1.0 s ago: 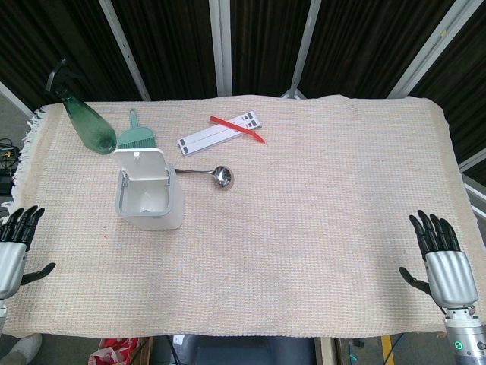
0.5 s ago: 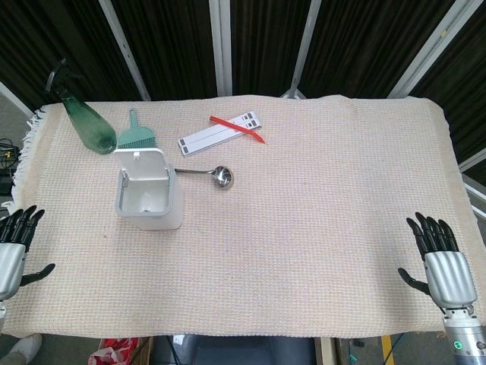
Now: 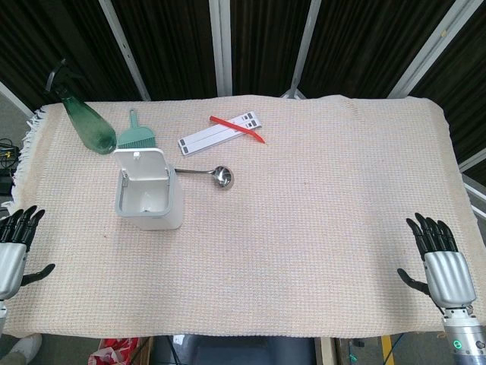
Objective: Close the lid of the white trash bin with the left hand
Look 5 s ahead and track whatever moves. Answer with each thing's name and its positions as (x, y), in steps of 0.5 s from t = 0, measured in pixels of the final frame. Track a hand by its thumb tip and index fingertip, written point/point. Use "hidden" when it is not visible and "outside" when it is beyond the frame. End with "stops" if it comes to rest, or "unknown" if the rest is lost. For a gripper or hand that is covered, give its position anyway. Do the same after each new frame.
left robot hand: (54, 265)/(44, 211) (60, 229)/(57, 187) (97, 183)/(100, 143) (125, 164)/(132, 133) (138, 170)/(145, 143) (136, 180)/(145, 158) (123, 200)/(134, 181) (117, 219)/(129, 201) (121, 219)/(132, 199) (121, 218)/(132, 188) (121, 218)/(131, 173)

